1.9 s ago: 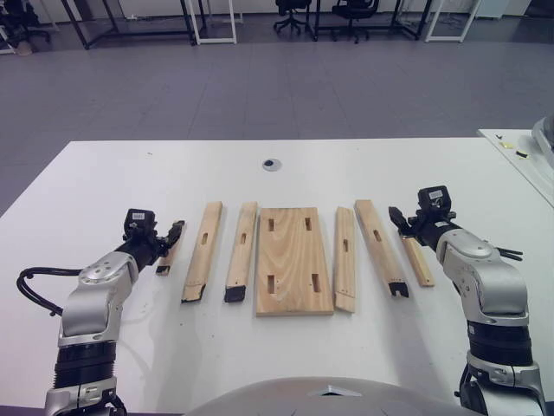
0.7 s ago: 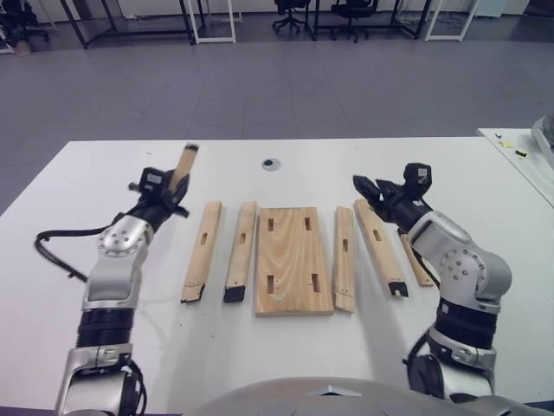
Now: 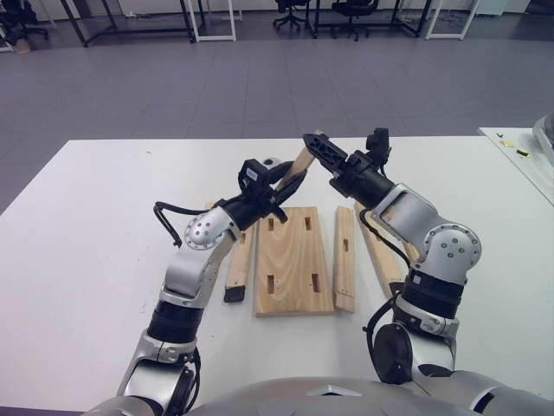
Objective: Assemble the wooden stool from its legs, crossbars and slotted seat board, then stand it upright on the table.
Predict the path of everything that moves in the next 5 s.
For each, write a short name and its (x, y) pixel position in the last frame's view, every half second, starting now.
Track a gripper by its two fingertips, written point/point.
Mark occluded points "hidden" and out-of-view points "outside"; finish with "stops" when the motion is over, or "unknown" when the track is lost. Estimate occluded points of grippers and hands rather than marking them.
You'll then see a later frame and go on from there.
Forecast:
short wooden crossbar: (299, 166) (304, 177) (362, 174) (396, 201) (393, 212) (388, 212) (387, 214) (388, 218) (393, 205) (386, 202) (366, 225)
left gripper: (293, 161)/(307, 170) (299, 172)/(313, 181) (268, 198)/(281, 208) (244, 208)/(259, 215) (241, 206)/(256, 212) (243, 207)/(257, 213) (244, 208)/(258, 215) (244, 208)/(259, 215) (245, 208)/(260, 214) (245, 211)/(259, 217) (243, 217)/(258, 223)
right gripper: (303, 136)/(320, 133) (308, 146)/(323, 145) (364, 148)/(377, 145) (396, 177)/(409, 175) (393, 189)/(405, 188) (388, 189)/(400, 187) (385, 191)/(398, 192) (385, 197)/(400, 199) (391, 183)/(405, 186) (386, 179)/(400, 180) (370, 200)/(382, 198)

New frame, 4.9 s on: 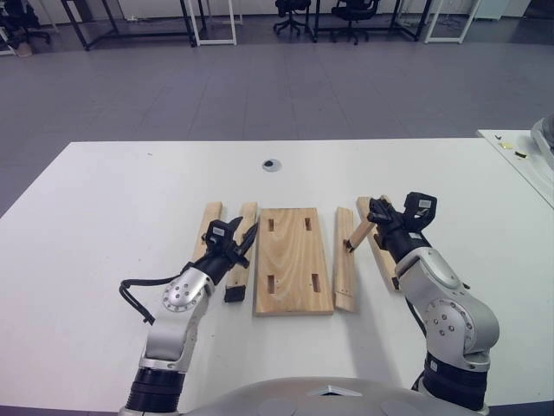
short wooden crossbar: (366, 225) (364, 224) (370, 224) (377, 224) (379, 223) (379, 223) (378, 223) (372, 224) (370, 125) (367, 80) (357, 98)
plain wooden leg: (345, 259) (345, 259) (358, 256) (370, 253) (371, 252) (370, 251) (370, 252) (367, 252) (331, 152) (302, 101) (292, 120)
wooden leg with notched black tip: (383, 243) (383, 243) (383, 243) (383, 243) (383, 243) (383, 243) (386, 243) (394, 242) stops
left gripper: (243, 217)/(258, 223) (242, 217)/(257, 223) (240, 215)/(256, 221) (238, 212)/(254, 218) (237, 211)/(252, 217) (234, 213)/(250, 219) (234, 214)/(249, 219) (234, 214)/(250, 219) (251, 140)/(264, 142) (264, 78)/(271, 79) (268, 72)/(274, 72)
right gripper: (370, 200)/(383, 198) (369, 198)/(381, 197) (371, 201)/(385, 203) (372, 208)/(395, 213) (362, 231)/(389, 226) (357, 250)/(381, 245) (358, 256)/(381, 251) (362, 261)/(384, 256) (333, 180)/(356, 175) (311, 148)/(333, 142) (305, 167)/(323, 160)

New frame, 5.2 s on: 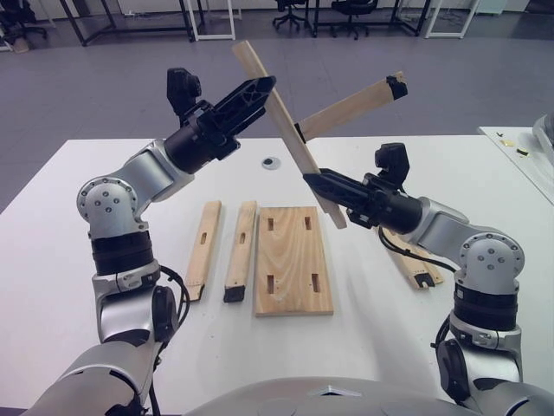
short wooden crossbar: (351, 108) (345, 123) (314, 145) (287, 182) (302, 230) (304, 241) (301, 242) (298, 241) (303, 246) (304, 253) (306, 261)
plain wooden leg: (290, 134) (290, 153) (265, 166) (238, 188) (249, 227) (250, 237) (246, 239) (242, 234) (246, 239) (249, 246) (252, 253)
left gripper: (268, 79)/(276, 78) (266, 111)/(274, 112) (244, 130)/(254, 135) (225, 154)/(237, 168) (242, 198)/(254, 220) (243, 210)/(257, 234) (237, 211)/(252, 238) (234, 207)/(250, 234) (239, 211)/(253, 238) (242, 220)/(257, 248) (244, 230)/(259, 261)
right gripper: (303, 176)/(320, 168) (312, 186)/(324, 179) (332, 193)/(338, 188) (361, 195)/(370, 189) (383, 176)/(394, 171) (387, 172)/(398, 168) (386, 172)/(397, 167) (387, 175)/(399, 170) (387, 176)/(399, 171) (385, 176)/(397, 171) (382, 176)/(394, 171)

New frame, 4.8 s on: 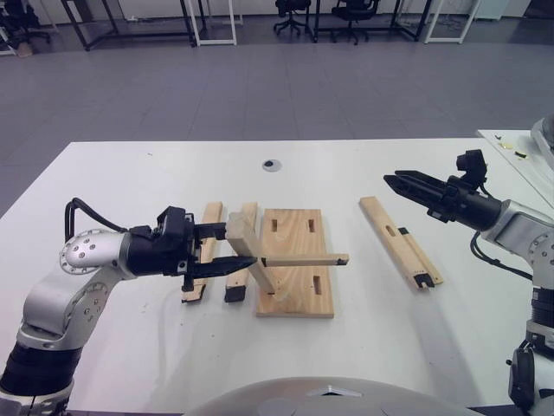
wooden leg with chipped black tip: (202, 251) (202, 251) (202, 251) (202, 251) (195, 252) (187, 252) (178, 253) stops
wooden leg with black tip: (241, 251) (241, 251) (241, 251) (241, 251) (236, 248) (229, 244) (222, 240) (269, 130) (314, 125) (337, 152) (357, 179)
left gripper: (242, 229)/(258, 259) (246, 232)/(262, 263) (244, 243)/(255, 275) (222, 233)/(241, 259) (214, 234)/(233, 255) (210, 238)/(227, 254) (207, 243)/(222, 254) (237, 150)/(255, 164) (270, 150)/(283, 167) (252, 161)/(264, 176) (222, 167)/(234, 179)
right gripper: (383, 177)/(395, 172) (381, 175)/(393, 171) (381, 174)/(393, 171) (379, 182)/(392, 180) (379, 182)/(390, 180) (379, 179)/(388, 178) (380, 176)/(386, 176) (380, 107)/(388, 106) (376, 62)/(363, 75) (378, 88)/(365, 94) (382, 130)/(376, 122)

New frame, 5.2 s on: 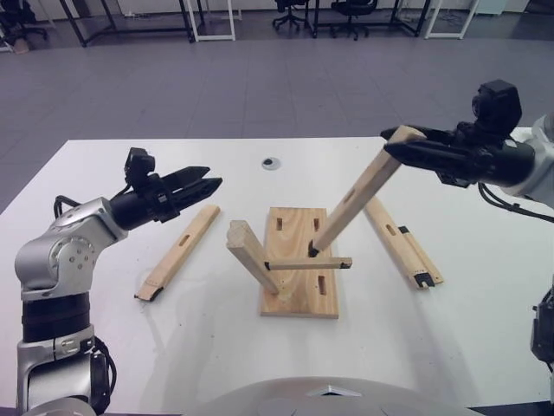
short wooden crossbar: (308, 263) (305, 262) (301, 261) (299, 261) (296, 260) (294, 258) (292, 256) (289, 259) (283, 258) (282, 247) (281, 235)
wooden leg with black tip: (364, 190) (366, 211) (367, 233) (367, 247) (365, 251) (361, 252) (351, 246) (342, 244) (333, 242) (330, 232) (328, 221)
slotted wooden seat board: (299, 263) (297, 262) (296, 262) (294, 261) (292, 261) (290, 259) (285, 258) (279, 261) (273, 262) (274, 253) (274, 244)
plain wooden leg: (252, 257) (249, 255) (247, 254) (244, 253) (241, 251) (239, 251) (237, 253) (236, 261) (231, 264) (232, 250) (233, 237)
left gripper: (210, 169)/(222, 180) (211, 156)/(223, 169) (211, 143)/(224, 157) (209, 138)/(222, 153) (205, 145)/(218, 159) (201, 152)/(214, 167) (204, 163)/(218, 176) (205, 168)/(224, 180) (205, 160)/(230, 170) (203, 156)/(230, 165) (201, 152)/(229, 160)
right gripper: (383, 146)/(380, 133) (384, 179)/(381, 161) (384, 211)/(382, 189) (384, 233)/(381, 207) (382, 240)/(378, 213) (377, 244)/(372, 215) (362, 239)/(356, 211) (355, 239)/(345, 212) (340, 236)/(330, 207) (315, 216)/(316, 179) (290, 196)/(301, 150)

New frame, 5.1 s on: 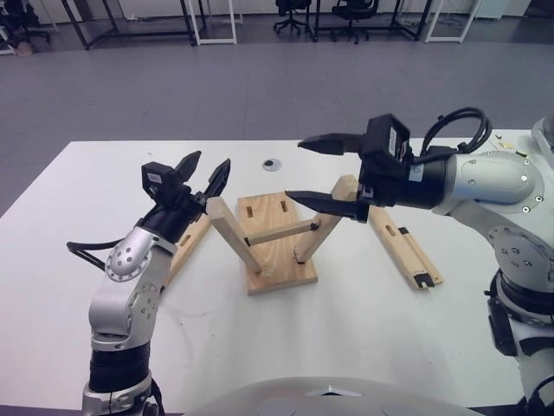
short wooden crossbar: (280, 232) (300, 242) (302, 242) (303, 241) (306, 239) (306, 239) (280, 249) (274, 242) (309, 224) (321, 215) (363, 175)
wooden leg with black tip: (327, 219) (340, 215) (341, 215) (342, 213) (344, 211) (343, 211) (325, 227) (320, 227) (341, 198) (345, 187) (357, 146)
slotted wooden seat board: (274, 242) (279, 254) (278, 254) (278, 254) (279, 253) (279, 253) (267, 257) (260, 252) (280, 244) (289, 237) (318, 213)
plain wooden leg: (234, 234) (260, 257) (262, 258) (264, 258) (269, 256) (269, 256) (233, 254) (226, 240) (277, 237) (299, 227) (380, 187)
left gripper: (201, 151)/(229, 159) (242, 158)/(271, 175) (220, 148)/(250, 161) (220, 141)/(251, 155) (222, 139)/(255, 153) (164, 240)/(208, 248) (175, 231)/(216, 248) (171, 210)/(212, 226) (236, 218)/(269, 238) (217, 262)/(247, 280) (223, 255)/(254, 273)
right gripper: (285, 192)/(298, 145) (311, 183)/(326, 141) (293, 200)/(305, 159) (295, 186)/(310, 148) (296, 119)/(327, 73) (379, 174)/(407, 159) (338, 214)/(353, 185) (326, 228)/(352, 205) (372, 111)/(406, 90) (350, 126)/(375, 108) (364, 58)/(396, 38)

